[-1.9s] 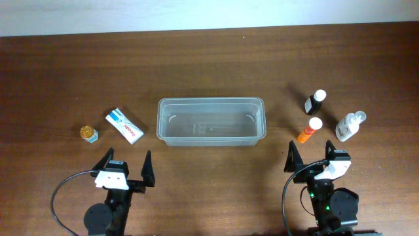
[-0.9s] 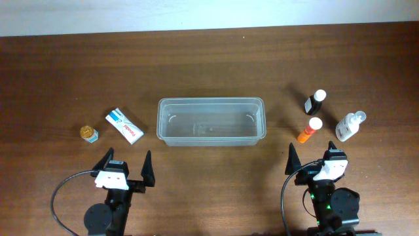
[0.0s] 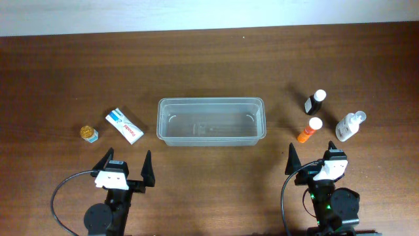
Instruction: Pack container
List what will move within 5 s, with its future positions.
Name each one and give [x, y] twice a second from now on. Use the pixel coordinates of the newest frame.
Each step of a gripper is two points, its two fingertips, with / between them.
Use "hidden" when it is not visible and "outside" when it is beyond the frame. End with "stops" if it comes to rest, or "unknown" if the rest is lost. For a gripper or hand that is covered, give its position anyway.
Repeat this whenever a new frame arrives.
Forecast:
white bottle with clear cap: [350, 127] [350, 127] [350, 127] [350, 127] [350, 127] [350, 127] [350, 127] [350, 127] [350, 126] [344, 121] [318, 100]
robot's right gripper: [292, 145]/[325, 144] [293, 144]/[326, 143] [293, 131]/[329, 124] [295, 98]/[333, 96] [341, 100]/[375, 116] [340, 105]/[373, 115] [335, 107]/[367, 112] [333, 118]/[358, 122] [343, 125]/[359, 129] [345, 118]/[351, 120] [363, 95]/[370, 97]

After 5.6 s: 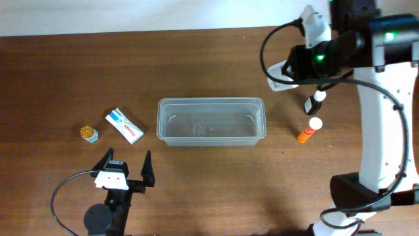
white bottle with clear cap: [286, 73] [268, 93] [249, 113] [247, 115] [251, 114] stops
robot's right gripper: [282, 71]/[290, 70] [259, 96]/[266, 96] [242, 110]/[249, 110] [242, 111]/[248, 112] [246, 110]/[252, 110] [246, 109]/[253, 110] [242, 109]/[255, 111] [261, 64]/[296, 68] [318, 79]/[352, 88] [309, 90]/[340, 91] [305, 98]/[330, 96]

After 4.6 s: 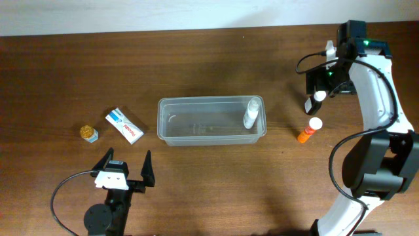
dark bottle with white cap: [315, 103] [315, 103] [306, 87] [294, 66] [254, 72] hidden hidden hidden hidden hidden hidden
robot's right gripper: [308, 90]/[339, 90] [306, 100]/[328, 99] [314, 97]/[319, 97] [318, 60]/[323, 60] [243, 58]/[249, 58] [226, 100]/[232, 99] [229, 107]/[234, 106] [230, 107]/[235, 106] [230, 108]/[237, 107] stops

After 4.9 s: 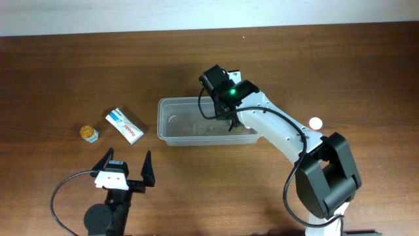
robot's right gripper: [232, 107]/[239, 106] [233, 107]/[244, 105] [241, 63]/[259, 61] [317, 84]/[339, 91] [298, 117]/[318, 120] [300, 118]/[319, 120] [299, 117]/[318, 120] [298, 117]/[317, 120] [300, 116]/[319, 118] [306, 122]/[324, 124] [306, 125]/[317, 127]

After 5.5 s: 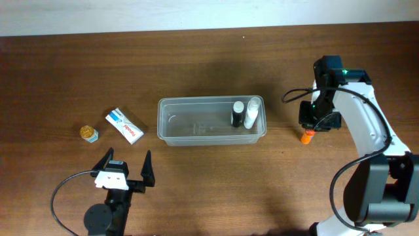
orange tube with white cap: [310, 132] [277, 123] [247, 116] [250, 123] stops
robot's left gripper: [114, 150]/[148, 152] [114, 150]/[148, 152] [114, 150]/[148, 152] [114, 150]/[148, 152] [114, 150]/[148, 152] [114, 150]/[148, 152] [114, 150]/[148, 152] [114, 150]/[148, 152] [115, 150]/[149, 153] [84, 124]/[121, 116] [103, 122]/[132, 111]
robot's right gripper: [307, 129]/[312, 129] [291, 91]/[296, 91] [246, 116]/[251, 114] [245, 127]/[250, 125] [244, 127]/[251, 126] [241, 128]/[256, 125] [242, 100]/[263, 97] [330, 89]/[353, 96] [332, 90]/[369, 102] stops

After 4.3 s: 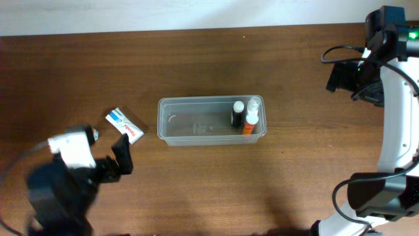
white Panadol box: [124, 126] [124, 126] [124, 126] [124, 126] [127, 122] [141, 105] [155, 88] [186, 101] [202, 117] [200, 124] [196, 125]
robot's left gripper: [87, 140]/[125, 135] [97, 119]/[128, 109] [106, 127]/[132, 111] [114, 139]/[138, 122] [115, 142]/[137, 127] [119, 134]/[130, 128] [140, 94]/[155, 94] [188, 98]/[197, 109] [197, 122]/[197, 134] [197, 115]/[196, 128] [194, 121]/[194, 132]

